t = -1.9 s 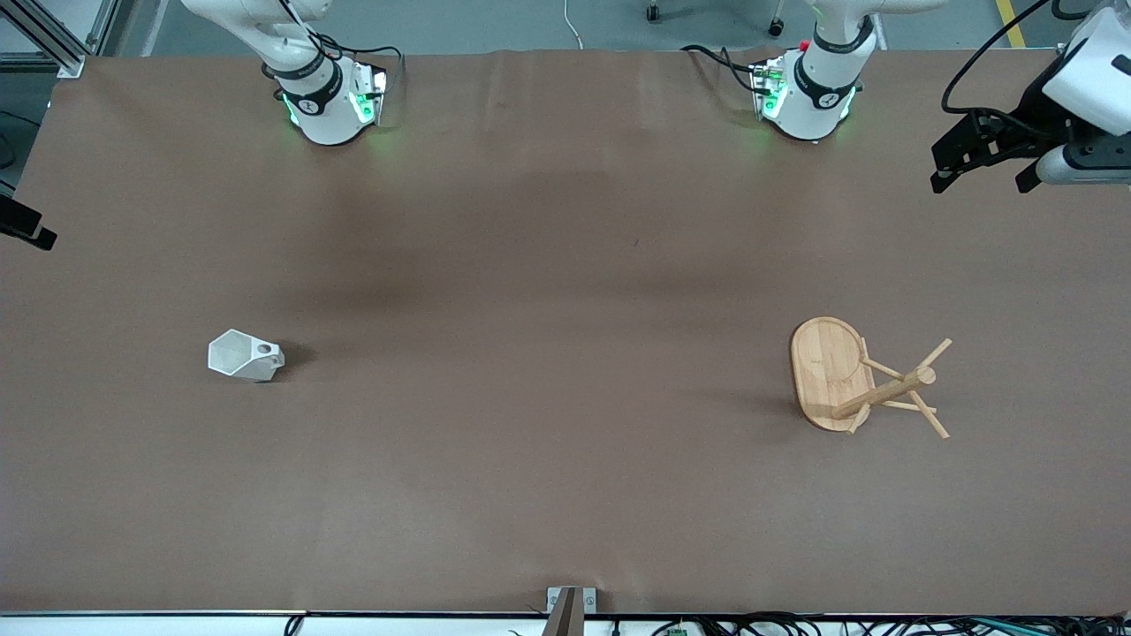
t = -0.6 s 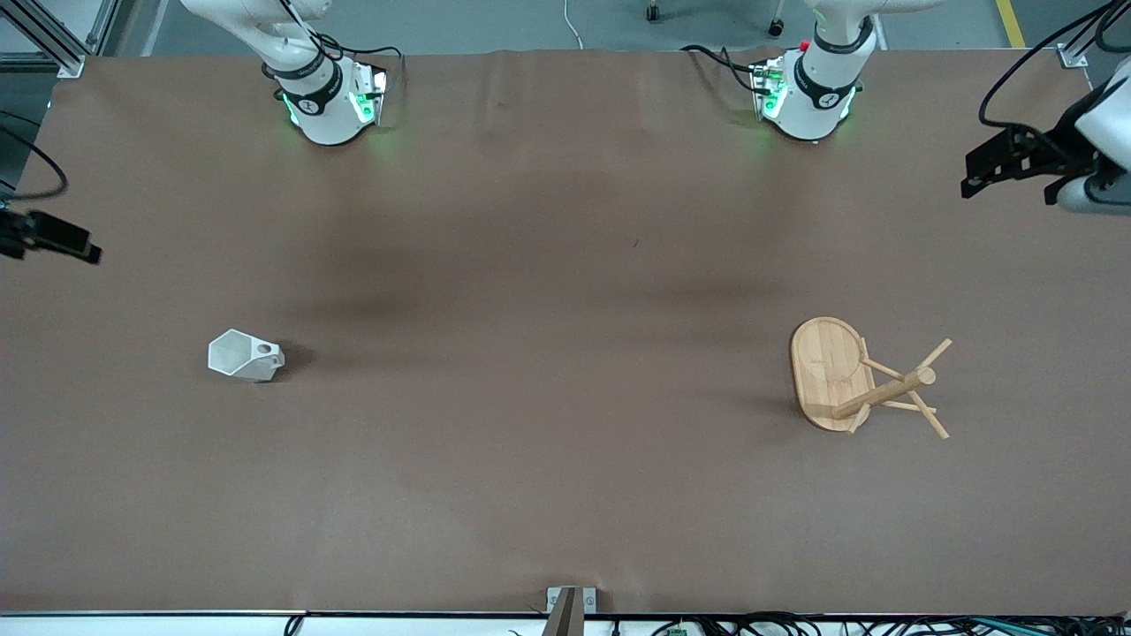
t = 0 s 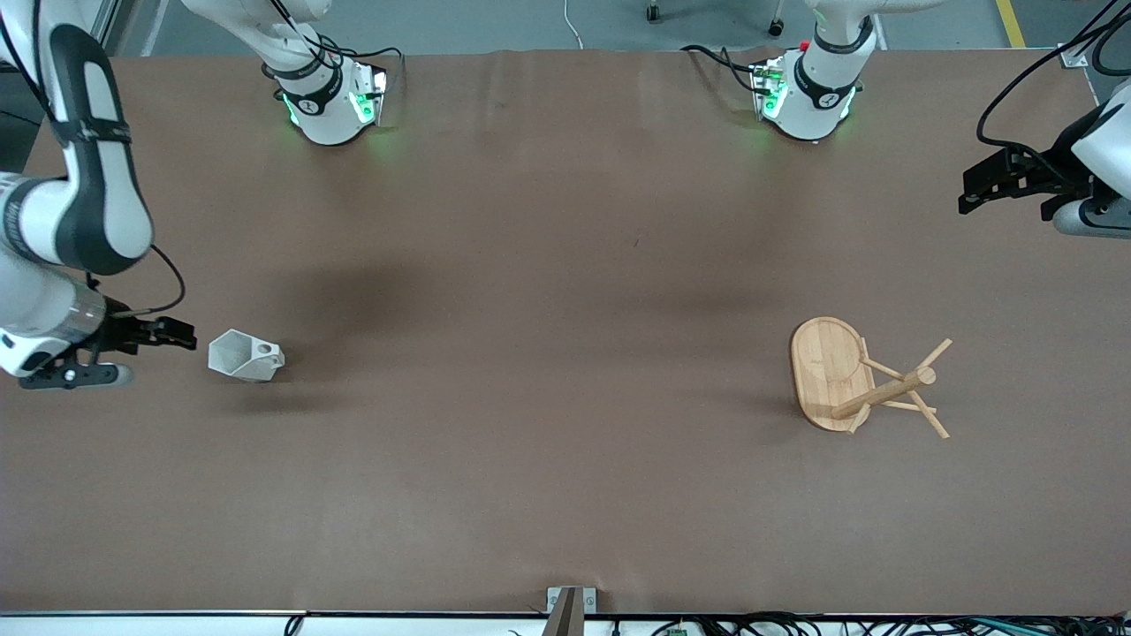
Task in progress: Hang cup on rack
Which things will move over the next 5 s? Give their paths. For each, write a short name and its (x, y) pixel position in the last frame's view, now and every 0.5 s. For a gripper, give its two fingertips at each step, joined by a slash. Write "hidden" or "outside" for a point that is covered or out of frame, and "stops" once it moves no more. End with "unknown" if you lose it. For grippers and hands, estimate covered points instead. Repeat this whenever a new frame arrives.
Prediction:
white faceted cup: (246, 355) (246, 355) (246, 355) (246, 356) (256, 356) (323, 326) (394, 295) (484, 253) (517, 232) stops
robot's left gripper: (963, 208)/(1040, 214) (954, 214)/(1029, 220) (955, 223)/(1030, 230) (962, 228)/(1038, 235) (955, 228)/(1032, 236) (868, 214)/(943, 232) (656, 158)/(715, 202) (550, 144)/(591, 197) (530, 174)/(560, 230) (524, 189)/(546, 245) (527, 200)/(542, 243)
robot's right gripper: (135, 347)/(190, 343) (175, 361)/(224, 356) (196, 368)/(233, 364) (212, 368)/(225, 366) (214, 368)/(218, 367) (238, 343)/(241, 342) (382, 309)/(384, 307) (474, 268)/(475, 266) (508, 248)/(508, 245) (513, 242)/(513, 239) (512, 239)/(513, 236)

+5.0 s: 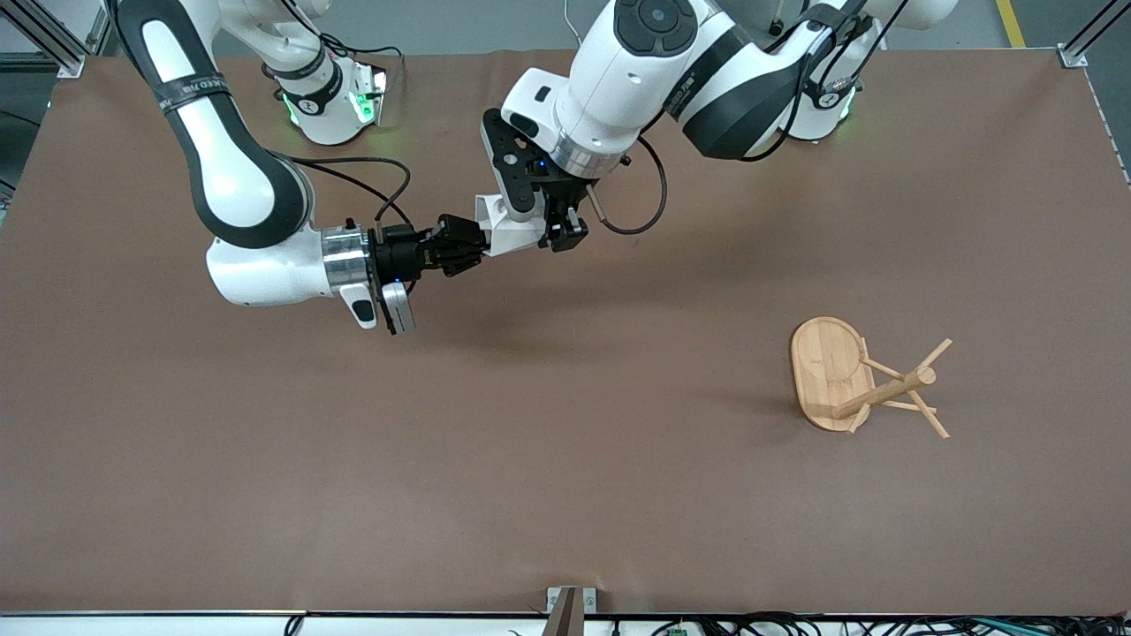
white faceted cup: (516, 224) (516, 223) (523, 223) (582, 254) (680, 310) (735, 331) (775, 339) (803, 344) (825, 349) (837, 358) (833, 363)
robot's left gripper: (527, 199)/(542, 244) (526, 199)/(542, 243) (535, 198)/(551, 242) (576, 216)/(598, 258) (659, 267)/(705, 293) (731, 297)/(779, 310) (764, 309)/(808, 324) (793, 311)/(834, 329) (814, 315)/(856, 333) (822, 329)/(864, 346) (817, 334)/(858, 351)
robot's right gripper: (512, 239)/(513, 237) (511, 238)/(512, 236) (494, 248)/(499, 225) (406, 283)/(425, 261) (224, 313)/(275, 306) (45, 276)/(118, 278) (10, 202)/(87, 212) outside/(67, 210) outside/(58, 209) stops

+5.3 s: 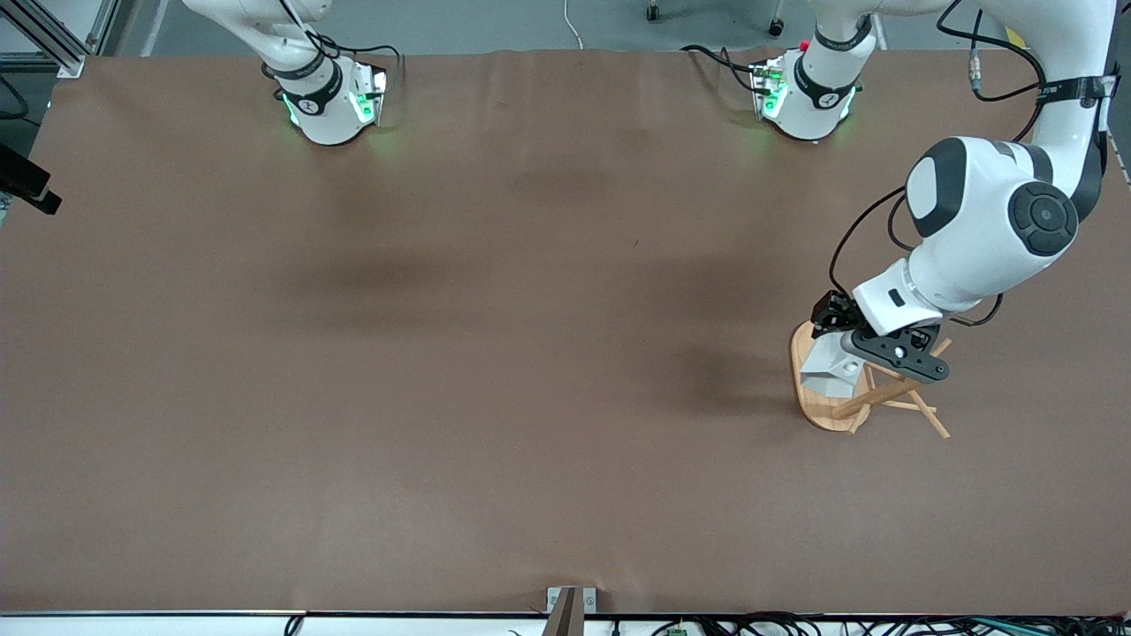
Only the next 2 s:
white faceted cup: (831, 366) (843, 370) (855, 377) (866, 386) (866, 389)
robot's left gripper: (818, 335)/(859, 352) (837, 339)/(878, 355) (832, 342)/(883, 361) (852, 313)/(911, 326) (920, 248)/(999, 260)

